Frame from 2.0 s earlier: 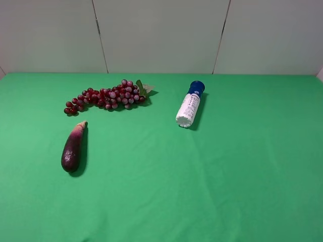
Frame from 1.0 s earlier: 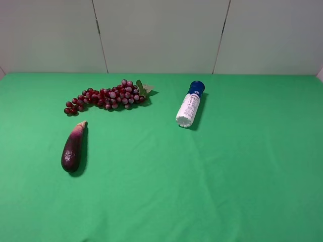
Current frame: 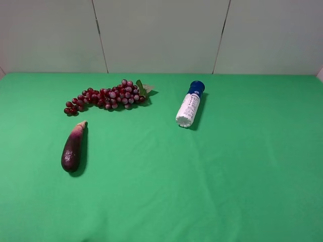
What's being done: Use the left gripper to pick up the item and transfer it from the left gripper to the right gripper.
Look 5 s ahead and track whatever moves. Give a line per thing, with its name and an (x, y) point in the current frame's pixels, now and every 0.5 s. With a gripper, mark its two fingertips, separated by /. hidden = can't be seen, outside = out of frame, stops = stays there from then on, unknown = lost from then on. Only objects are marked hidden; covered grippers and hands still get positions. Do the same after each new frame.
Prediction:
purple eggplant: (73, 148) (73, 148) (73, 148) (73, 148) (73, 148) (73, 148) (73, 148) (72, 149) (71, 151) (66, 150) (52, 144)
left gripper: outside outside (3, 151)/(38, 145) (19, 159)/(67, 154) (35, 166)/(82, 161) (50, 171)/(92, 167) (53, 171)/(90, 167) (54, 173)/(85, 170) (56, 174)/(80, 172) (50, 173)/(72, 172) (33, 167)/(55, 169)

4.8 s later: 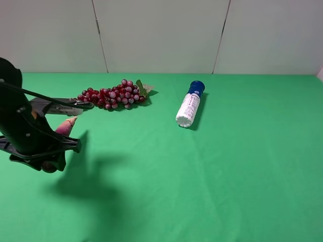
purple eggplant: (57, 146) (45, 141) (53, 105) (72, 79) (91, 76) (109, 76) (142, 88) (189, 97) (210, 95) (211, 94) (211, 93)
left gripper: (39, 169)/(63, 169) (23, 164)/(45, 168) (32, 129)/(49, 133) (48, 105)/(63, 111) (65, 103)/(79, 110) (82, 104)/(94, 111) (113, 115)/(122, 121) (153, 123)/(156, 130) (167, 126)/(170, 135) (170, 124)/(173, 133) (171, 124)/(174, 133)
right gripper: outside outside outside (320, 121)/(322, 134) (292, 102)/(304, 118) (260, 81)/(283, 100) (248, 72)/(275, 93) (243, 75)/(268, 94) (227, 68)/(246, 91) (228, 70)/(239, 88) (229, 69)/(237, 82)

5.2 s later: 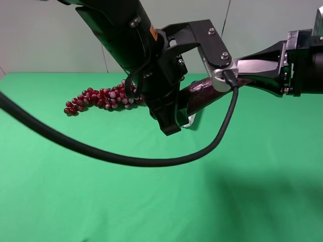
purple eggplant: (211, 92) (212, 92) (212, 92) (212, 93) (214, 93) (212, 95) (212, 99) stops
left gripper: (171, 125)/(174, 134) (171, 124)/(175, 134) (171, 130)/(187, 137) (164, 129)/(185, 139) (134, 108)/(162, 123) (78, 60)/(121, 80) (24, 66)/(52, 126) outside outside outside outside
right gripper: (229, 68)/(236, 80) (229, 69)/(236, 80) (229, 69)/(236, 81) (229, 70)/(236, 81) (229, 71)/(236, 82) (229, 72)/(236, 83) (229, 76)/(236, 86) stops

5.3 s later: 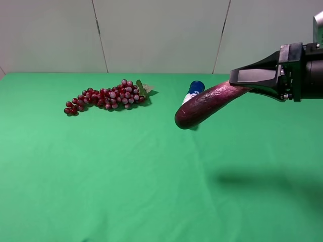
purple eggplant: (214, 100) (218, 101) (225, 103) (233, 109) (243, 122) (254, 133) (254, 136) (250, 138) (249, 139) (253, 134) (256, 132)
right gripper: (230, 77)/(237, 87) (233, 79)/(240, 88) (238, 82)/(246, 90) (244, 89)/(252, 96) (252, 101)/(261, 108) (259, 111)/(270, 117) (255, 115)/(267, 119) (246, 117)/(259, 119) (240, 118)/(252, 120) (239, 115)/(250, 117) (235, 116)/(251, 117)

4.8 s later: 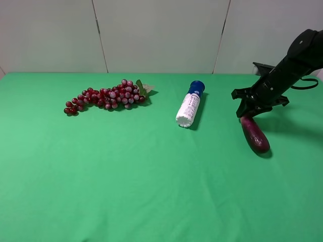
purple eggplant: (254, 133) (258, 131) (261, 131) (263, 131) stops
right gripper: (238, 115)/(249, 117) (232, 116)/(254, 118) (230, 113)/(259, 115) (234, 105)/(264, 107) (243, 92)/(276, 94) outside outside outside outside outside outside

